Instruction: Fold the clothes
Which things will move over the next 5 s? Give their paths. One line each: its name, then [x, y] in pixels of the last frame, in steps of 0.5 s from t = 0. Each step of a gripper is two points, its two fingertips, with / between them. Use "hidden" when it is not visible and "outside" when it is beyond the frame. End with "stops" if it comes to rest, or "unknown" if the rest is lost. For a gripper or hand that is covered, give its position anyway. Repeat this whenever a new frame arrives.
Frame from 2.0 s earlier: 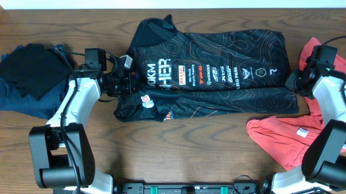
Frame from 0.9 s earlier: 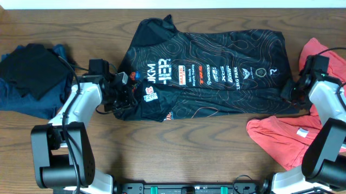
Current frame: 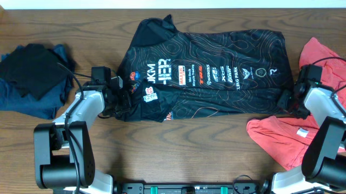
robot's left gripper: [123, 108]/[132, 106] [123, 116]/[132, 113] [122, 122]/[131, 120] [106, 83]/[131, 78] [110, 28]/[132, 25] [130, 40]/[150, 39] [140, 43]/[140, 43] [144, 46]/[144, 46] [145, 44]/[145, 44] [145, 45]/[145, 45] [145, 48]/[145, 47]
robot's right gripper: [284, 108]/[291, 111] [287, 118]/[289, 119] [294, 128]/[296, 130] [300, 89]/[310, 96] [285, 83]/[301, 90] [282, 82]/[298, 89] [284, 81]/[298, 87] [281, 57]/[297, 62] [267, 36]/[285, 39] [272, 37]/[278, 39] [281, 43]/[281, 43]

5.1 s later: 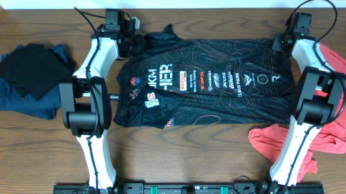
black printed jersey: [205, 81] [207, 91] [205, 98] [204, 101] stops
robot's left gripper: [145, 47]/[146, 47] [135, 55]/[136, 55] [133, 83]/[133, 83] [133, 101]/[134, 101] [130, 108]/[135, 106] [129, 104]/[139, 101] [147, 86]/[159, 85] [152, 76]/[165, 76] [153, 78]/[166, 79] [166, 73]/[179, 74] [168, 74]/[173, 74]
robot's right gripper: [283, 45]/[283, 45] [293, 58]/[293, 58] [296, 85]/[296, 85] [296, 91]/[296, 91] [299, 92]/[304, 93] [292, 100]/[305, 102] [284, 106]/[299, 109] [283, 105]/[298, 109] [285, 99]/[302, 104] stops

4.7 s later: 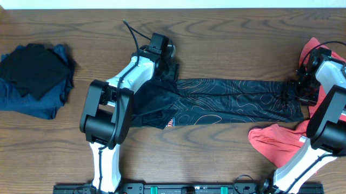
robot's left gripper: [165, 74]/[178, 76] [170, 74]/[170, 74] [175, 83]/[176, 83] [185, 96]/[195, 98] [160, 90]/[183, 94] [161, 82]/[184, 87] [174, 93]/[195, 102] [176, 101]/[190, 108] [177, 105]/[194, 114] [182, 84]/[204, 97] [189, 92]/[195, 96]

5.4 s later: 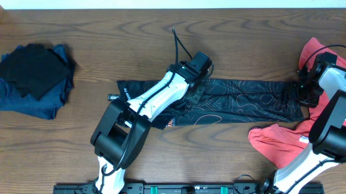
black printed jersey: [207, 102] [207, 102] [207, 102] [206, 102] [206, 102] [206, 102] [200, 103] [192, 102] [185, 102] stops
robot's left gripper: [188, 93]/[196, 98] [189, 98]/[192, 100] [204, 107]/[205, 108] [185, 94]/[204, 104] [145, 78]/[169, 83] [141, 79]/[165, 83] [133, 80]/[157, 83] stops
robot's right gripper: [284, 99]/[300, 104] [284, 99]/[300, 104] [284, 99]/[300, 104] [284, 99]/[300, 104] [285, 99]/[299, 103] [289, 100]/[289, 100] [283, 94]/[283, 94] [247, 90]/[247, 90] [222, 89]/[223, 89] [209, 94]/[215, 93] [224, 92]/[230, 92]

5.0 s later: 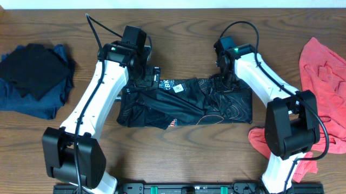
black printed jersey: [185, 102] [185, 102] [185, 102] [184, 102] [184, 102] [184, 102] [185, 102] [185, 102] [176, 101] [167, 100] [178, 100]
robot's left gripper: [133, 80]/[157, 83] [133, 80]/[157, 83] [133, 80]/[157, 83] [130, 83]/[156, 86] [114, 83]/[140, 82] [118, 98]/[142, 96] [122, 102]/[145, 102] [132, 104]/[142, 104] [128, 100]/[129, 100] [111, 85]/[111, 85] [172, 88]/[173, 88]
robot's right gripper: [224, 92]/[230, 92] [228, 104]/[233, 103] [209, 106]/[213, 105] [207, 103]/[212, 101] [213, 83]/[225, 79] [218, 84]/[231, 80] [219, 84]/[231, 81] [219, 84]/[232, 81] [232, 82]/[245, 80] [251, 81]/[264, 81] [253, 82]/[267, 82]

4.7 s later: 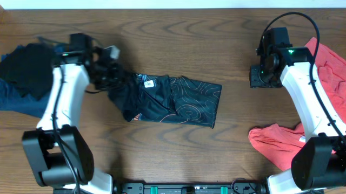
black printed jersey: [165, 99] [180, 101] [184, 102] [184, 102] [184, 102] [189, 102] [200, 102] [205, 103] [205, 103] [210, 104] [218, 105]
robot's left gripper: [129, 81]/[129, 81] [192, 94]/[192, 94] [198, 93]/[200, 93] [159, 80]/[161, 81] [127, 80]/[130, 79] [127, 80]/[130, 79] [127, 81]/[130, 80] [127, 81]/[130, 81] [127, 82]/[130, 81] [127, 83]/[130, 82] [137, 84]/[140, 83]
robot's right gripper: [253, 81]/[266, 82] [254, 83]/[267, 83] [254, 84]/[267, 84] [224, 84]/[239, 82] [181, 102]/[194, 96] [187, 104]/[187, 104] [230, 105]/[235, 105] [220, 98]/[231, 96] [195, 85]/[204, 83] [206, 89]/[206, 89] [235, 98]/[235, 98]

